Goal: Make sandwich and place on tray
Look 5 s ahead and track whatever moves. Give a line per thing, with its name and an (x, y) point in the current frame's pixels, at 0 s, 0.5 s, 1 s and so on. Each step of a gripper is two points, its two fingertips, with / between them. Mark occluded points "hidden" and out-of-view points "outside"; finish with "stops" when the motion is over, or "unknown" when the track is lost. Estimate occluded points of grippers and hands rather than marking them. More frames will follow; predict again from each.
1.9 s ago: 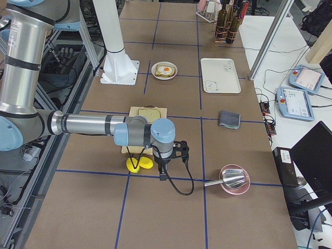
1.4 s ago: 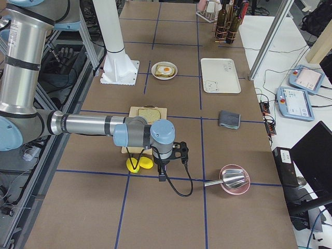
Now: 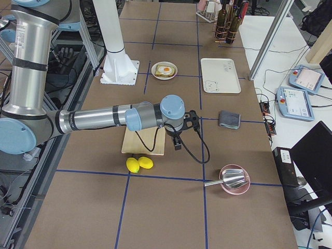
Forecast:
plain bread slice: hidden hidden (149, 115) (149, 115) (149, 115) (149, 115) (149, 115) (149, 115) (150, 109) (150, 103) (153, 95)
robot's right gripper: (172, 129)/(177, 146) (172, 115)/(175, 129) (158, 115)/(160, 128) (152, 114)/(154, 126) (151, 115)/(153, 125) (149, 118)/(150, 126) (149, 121)/(150, 124) (149, 119)/(149, 120) (148, 116)/(148, 116) (147, 111)/(147, 112) (150, 100)/(150, 100)

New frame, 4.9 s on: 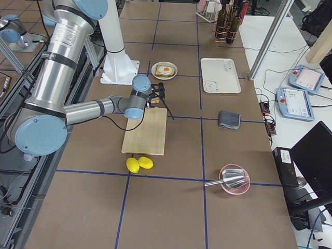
plain bread slice: (151, 98) (162, 82) (164, 73) (165, 64) (165, 64) (164, 66) (164, 67) hidden hidden hidden hidden
robot's left gripper: outside outside outside outside outside outside outside outside outside outside/(193, 2) (190, 12)/(187, 15)
robot's right gripper: (149, 102)/(149, 103) (158, 87)/(158, 88) (165, 72)/(165, 72) (163, 63)/(163, 63) (164, 65)/(164, 66) (164, 68)/(164, 69) (164, 68)/(164, 71) (164, 64)/(164, 74) (171, 70)/(171, 80) (182, 83)/(186, 93) (186, 108)/(193, 119)

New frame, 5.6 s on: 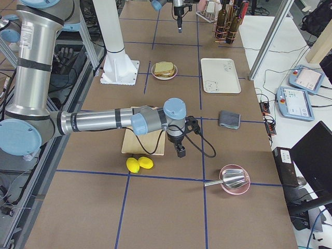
plain bread slice: (164, 67) (164, 67) (164, 67) (164, 67) (164, 67) (164, 68) (163, 68) (164, 67) (167, 63) (174, 60) (187, 58)
white plate with egg toast: (164, 71) (164, 71) (164, 71) (164, 71) (164, 71) (164, 71) (164, 71) (164, 70) (168, 67) (174, 64) (188, 61)
robot's left gripper: (179, 33)/(179, 36) (169, 49)/(170, 52) (168, 58)/(169, 61) (166, 61)/(167, 63) (164, 62)/(165, 64) (164, 63)/(164, 64) (162, 64)/(163, 65) (162, 64)/(162, 64) (163, 62)/(163, 62) (172, 56)/(172, 56) (185, 53)/(186, 53)
robot's right gripper: (170, 143)/(177, 159) (164, 150)/(169, 167) stops

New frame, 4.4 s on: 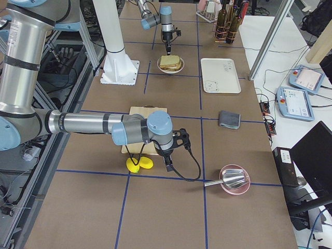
plain bread slice: (170, 61) (183, 58) (196, 59) (210, 63) (218, 67) (219, 70) stops
white plate with egg toast: (171, 64) (184, 62) (197, 62) (211, 66) (219, 70) (220, 73) stops
robot's left gripper: (168, 58)/(168, 58) (182, 53)/(182, 53) (197, 55)/(197, 55) (210, 58)/(210, 58) (215, 62)/(215, 62) (215, 63)/(215, 64) (215, 61)/(217, 64) (213, 51)/(215, 55) (204, 37)/(203, 40) (199, 21)/(197, 25) (197, 6)/(193, 11)

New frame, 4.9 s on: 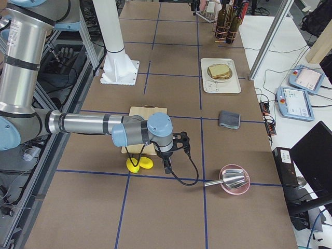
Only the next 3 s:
robot's left gripper: (197, 9)/(194, 14) outside/(190, 3) outside outside stops

